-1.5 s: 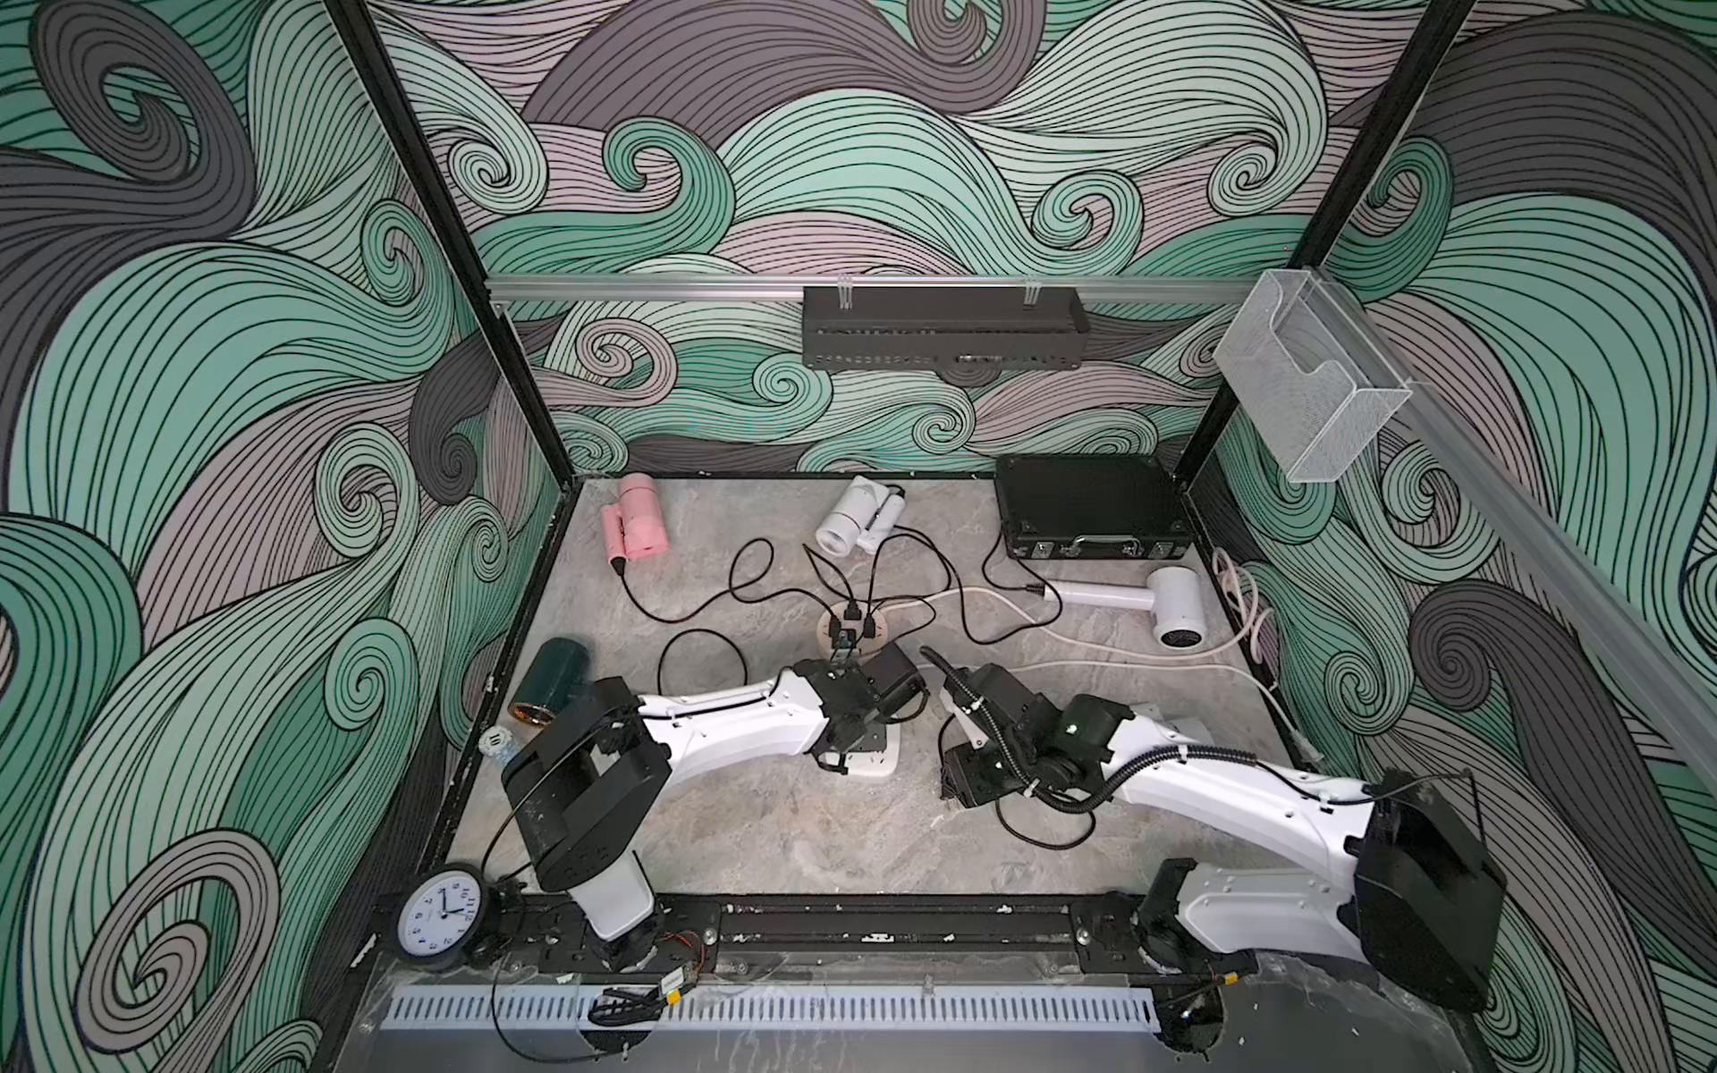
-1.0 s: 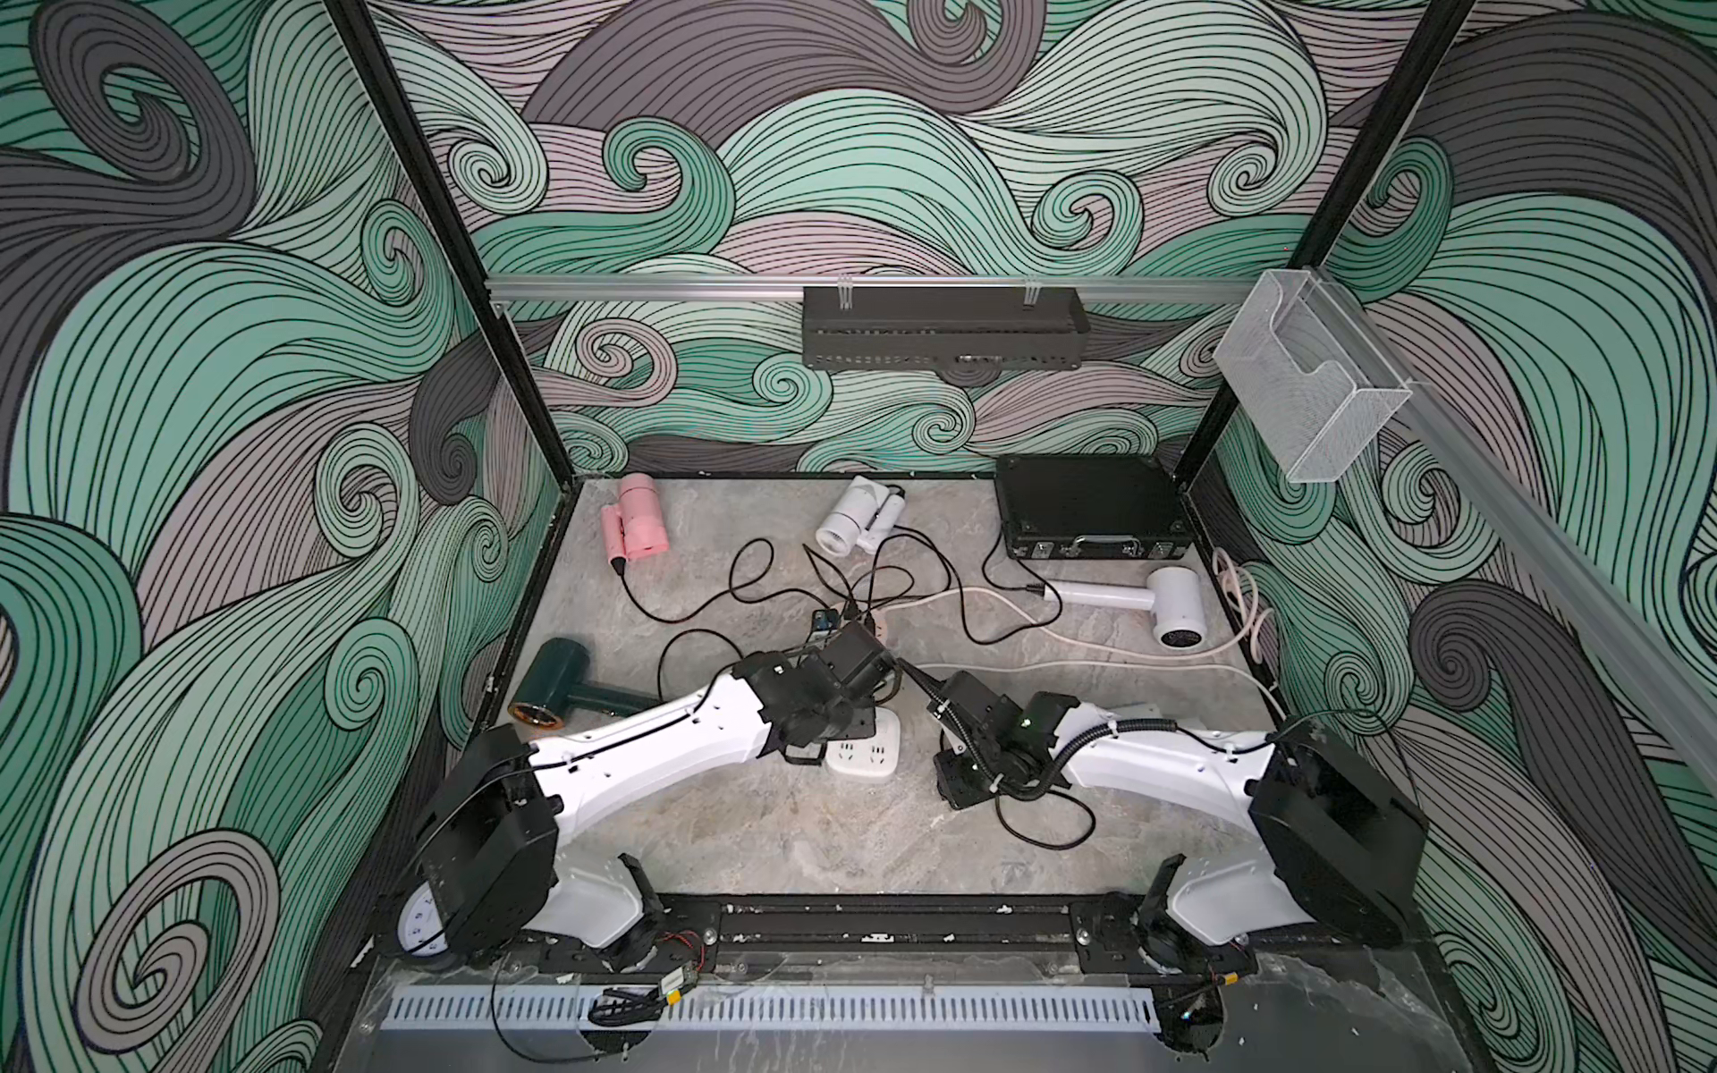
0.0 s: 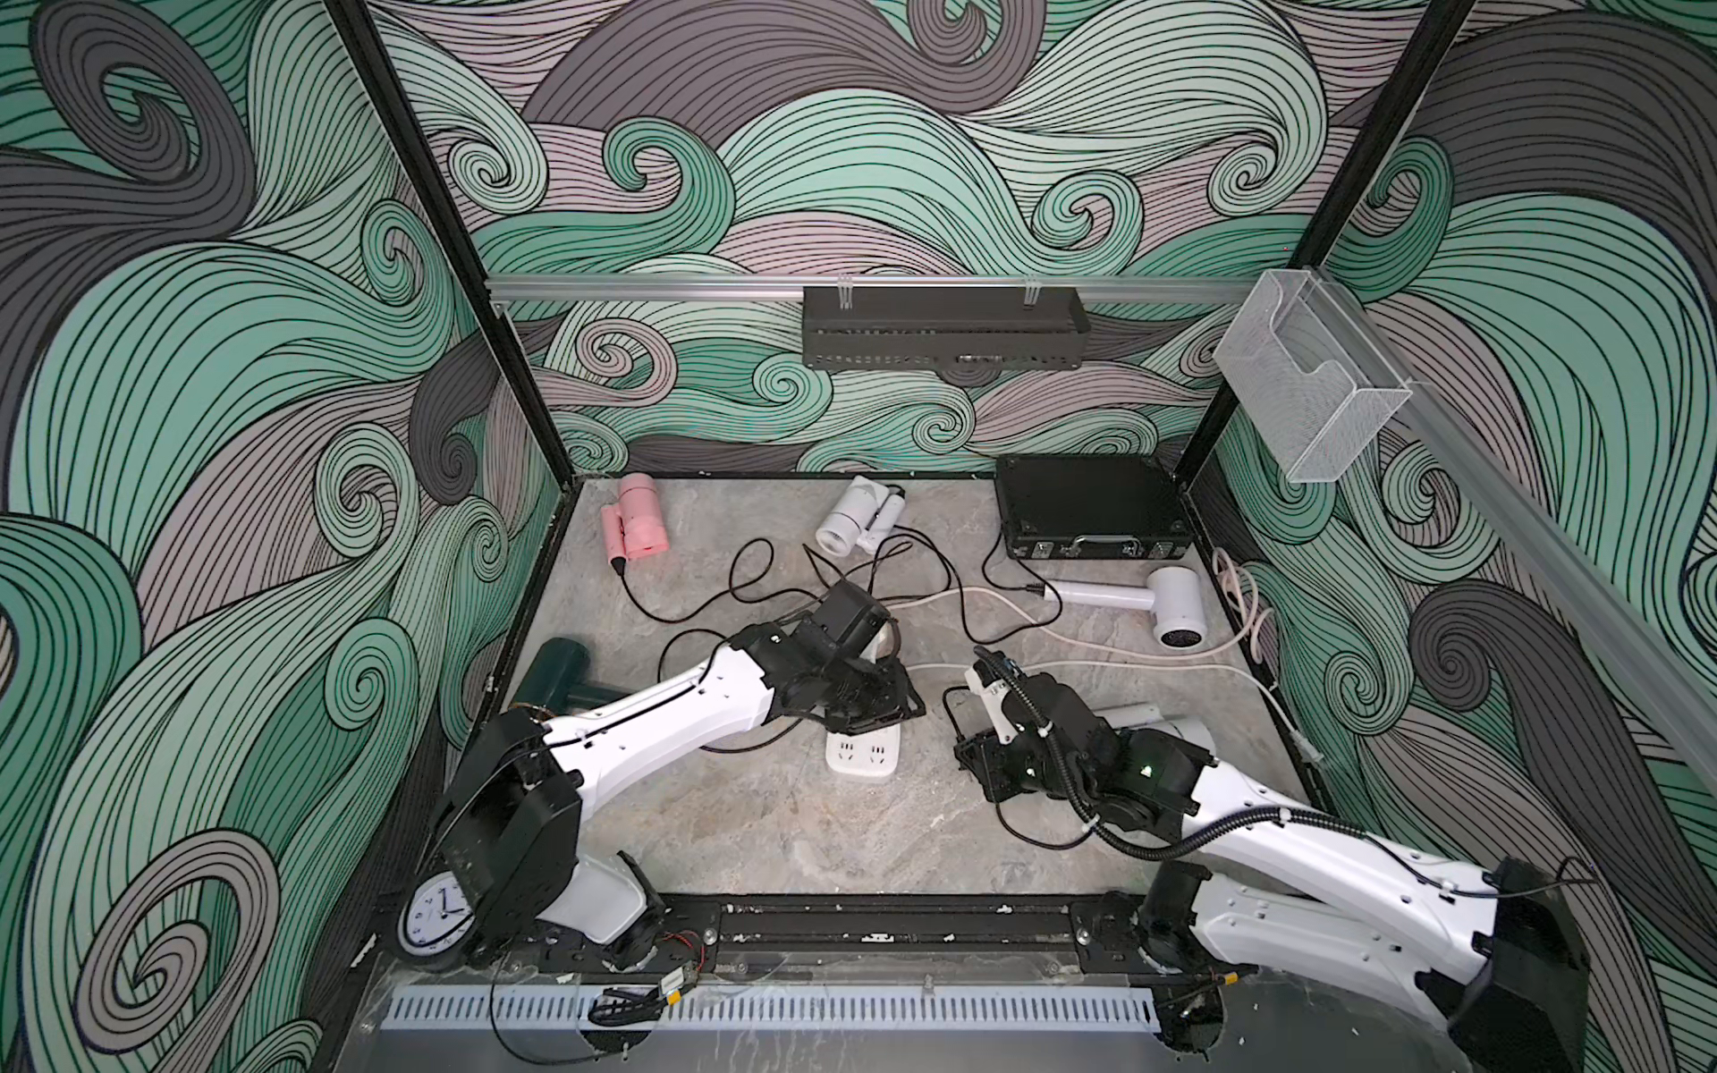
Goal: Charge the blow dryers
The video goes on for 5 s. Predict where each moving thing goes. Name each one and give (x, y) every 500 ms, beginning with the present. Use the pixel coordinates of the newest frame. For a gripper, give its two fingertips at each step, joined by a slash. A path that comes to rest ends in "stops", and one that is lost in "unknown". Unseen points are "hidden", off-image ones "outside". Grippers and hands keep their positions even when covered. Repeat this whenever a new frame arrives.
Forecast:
black plug of white dryer: (963, 751) (956, 747) (949, 744) (938, 743) (938, 746) (938, 747) (936, 745) (925, 740) (896, 734) (879, 737) (873, 739)
right gripper: (960, 759)/(969, 743) (953, 755)/(961, 739) (946, 752)/(954, 736) (942, 747)/(948, 729) (937, 752)/(944, 735) (933, 755)/(941, 739) (931, 753)/(939, 737) (919, 749)/(928, 733) (890, 742)/(901, 728) (874, 743)/(884, 730) (868, 746)/(878, 732)

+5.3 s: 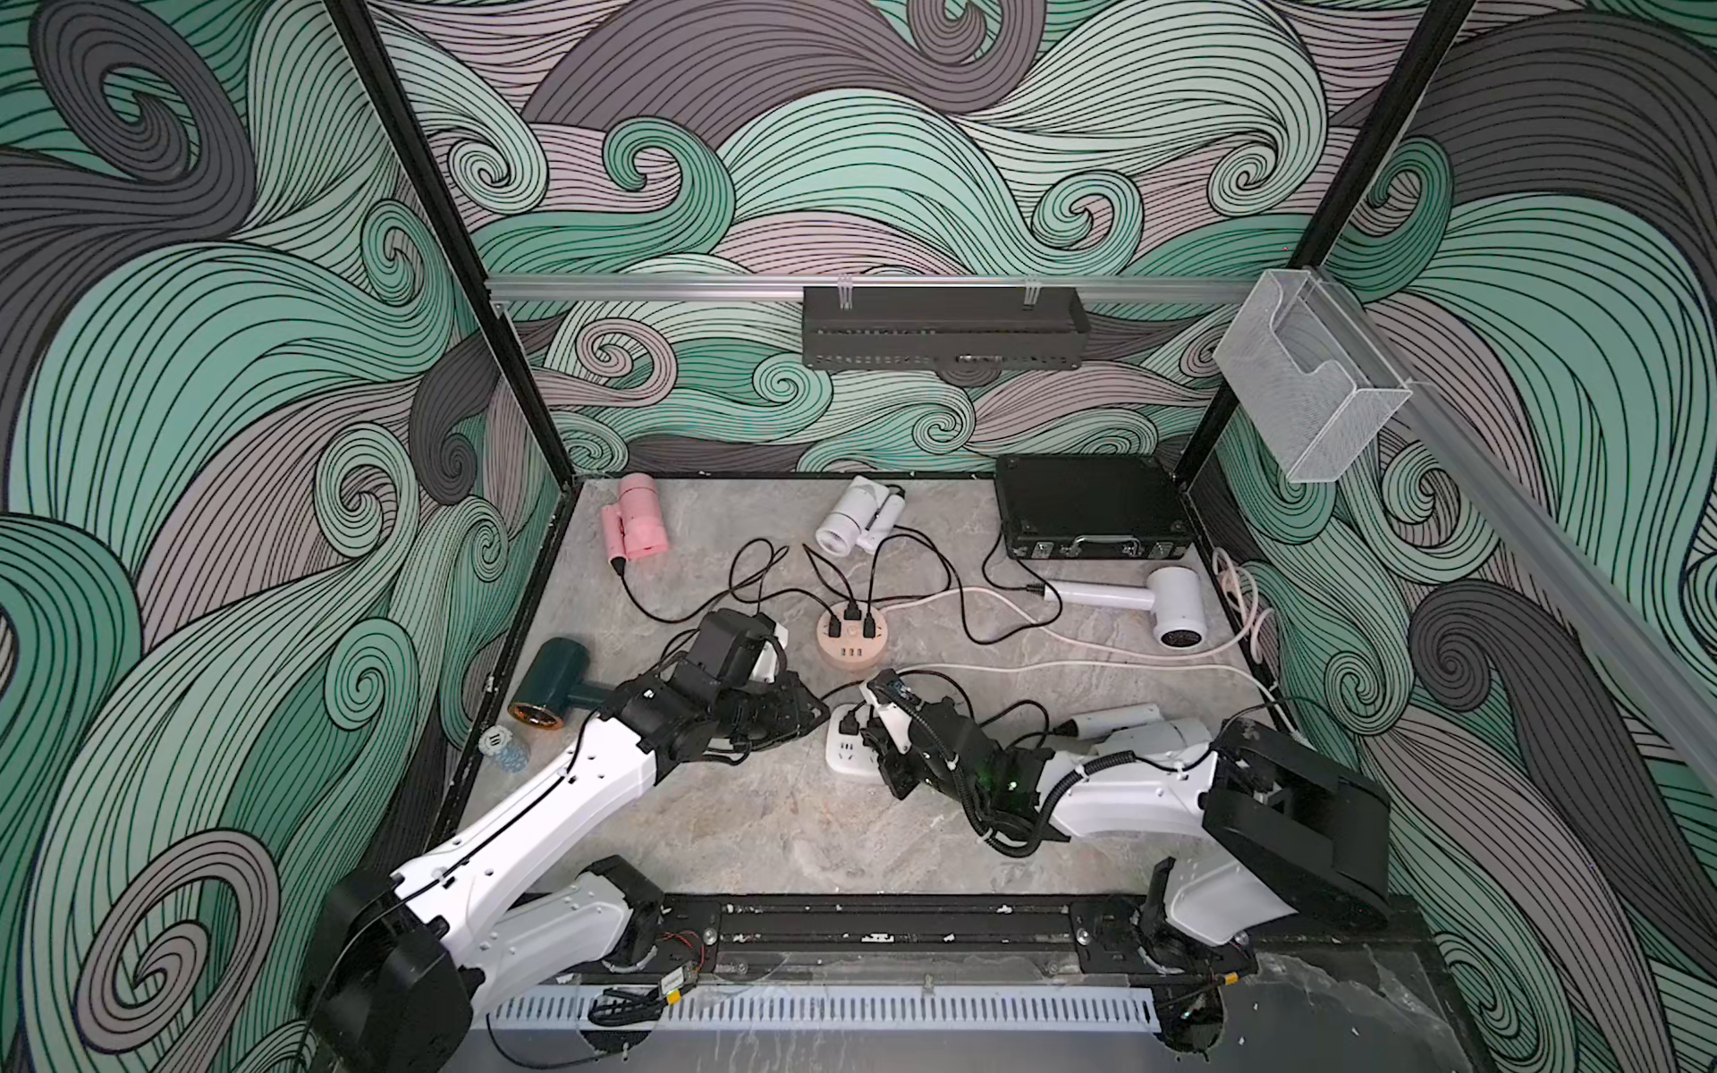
black plug of white dryer: (875, 738) (878, 738) (885, 741) (899, 750) (904, 762) (869, 751) stops
left gripper: (816, 722)/(829, 705) (816, 722)/(829, 705) (816, 722)/(829, 705) (818, 722)/(831, 705) (816, 722)/(829, 705) (816, 714)/(832, 695) (808, 719)/(824, 702) (794, 738)/(810, 719) (762, 767)/(786, 751) (776, 765)/(803, 748) (791, 762)/(820, 746)
right gripper: (869, 746)/(880, 732) (873, 746)/(883, 732) (879, 749)/(890, 733) (892, 755)/(905, 742) (899, 767)/(912, 754) (864, 756)/(877, 743) (864, 762)/(878, 748) (864, 765)/(880, 748) (893, 754)/(907, 735) (898, 718)/(909, 699) (902, 682)/(912, 663)

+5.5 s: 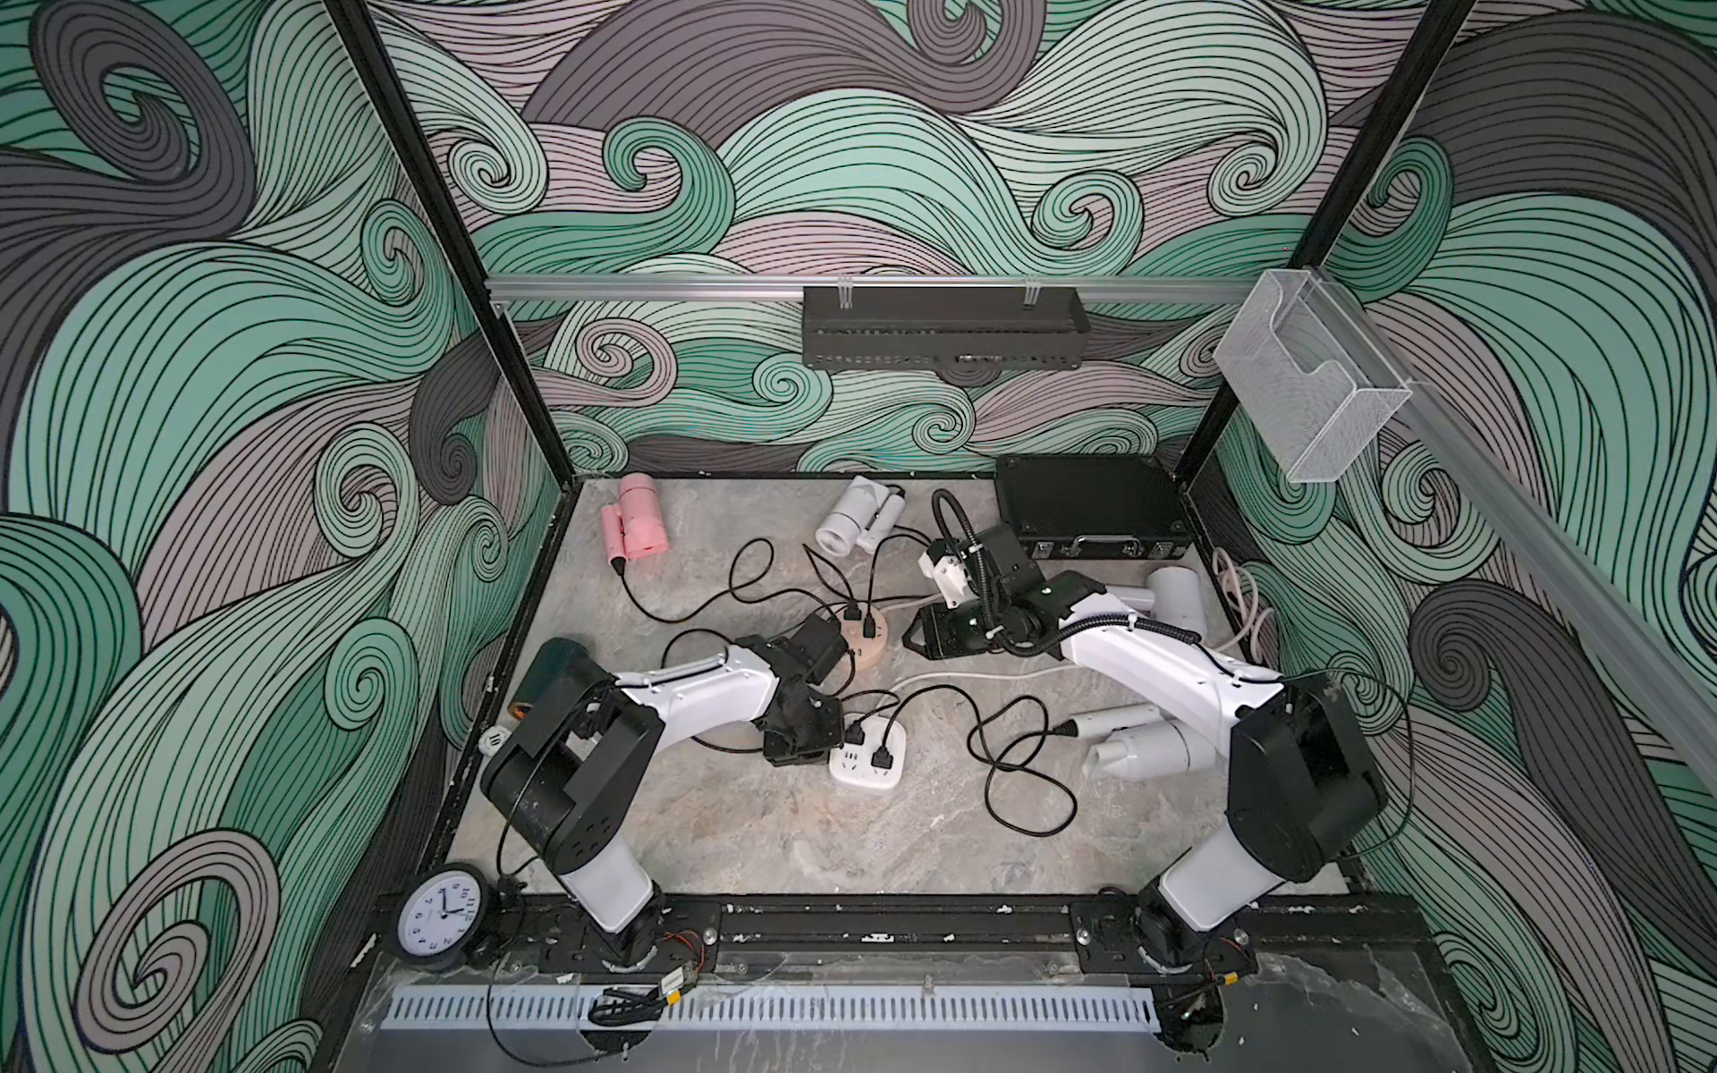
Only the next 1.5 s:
left gripper: (805, 759)/(837, 743) (746, 735)/(780, 723) (687, 712)/(723, 703) (661, 679)/(699, 673)
right gripper: (907, 646)/(915, 628) (981, 659)/(993, 643) (1056, 673)/(1071, 658) (1067, 674)/(1089, 668)

